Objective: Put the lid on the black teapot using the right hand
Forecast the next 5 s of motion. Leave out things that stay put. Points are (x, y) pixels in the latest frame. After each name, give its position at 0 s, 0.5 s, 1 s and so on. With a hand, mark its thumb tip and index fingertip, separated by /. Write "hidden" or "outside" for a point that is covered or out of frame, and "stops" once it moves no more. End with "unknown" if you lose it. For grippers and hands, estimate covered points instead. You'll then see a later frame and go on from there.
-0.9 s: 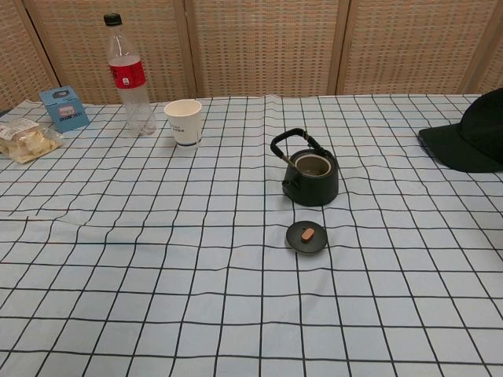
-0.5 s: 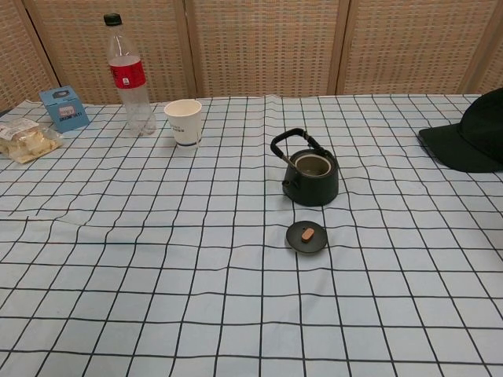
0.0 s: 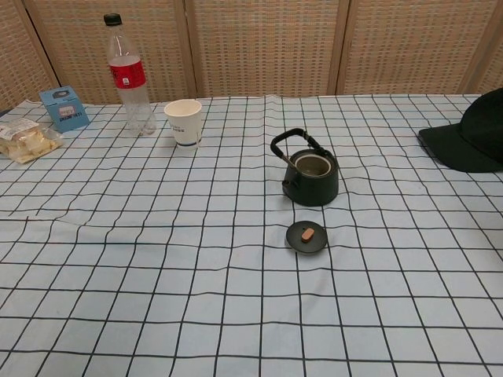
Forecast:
black teapot lid with brown knob: (307, 237) (307, 237) (307, 237) (307, 237) (307, 237) (306, 237) (305, 229) (304, 185) (307, 147) (312, 138) (310, 152)
silver robot right hand: outside (492, 192)/(442, 104) (384, 227)/(345, 162) (319, 249)/(289, 200) (315, 255)/(289, 210) (313, 256)/(288, 216) (311, 250)/(290, 215) (309, 206)/(289, 170) (310, 167)/(292, 131) (314, 154)/(300, 124) (311, 168)/(298, 138)

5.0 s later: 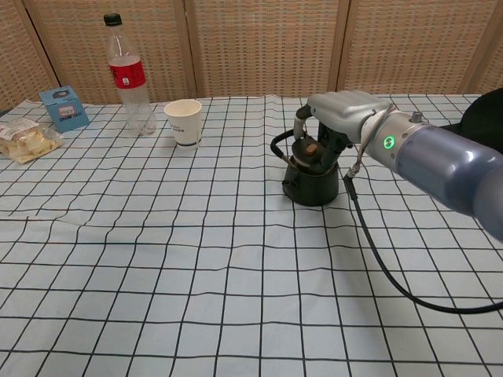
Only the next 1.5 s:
black teapot lid with brown knob: (310, 152) (313, 158) (313, 162) (313, 163)
silver robot right hand: (311, 168)/(298, 138) (316, 173)/(301, 143) (319, 174)/(296, 129) (332, 149)/(305, 88)

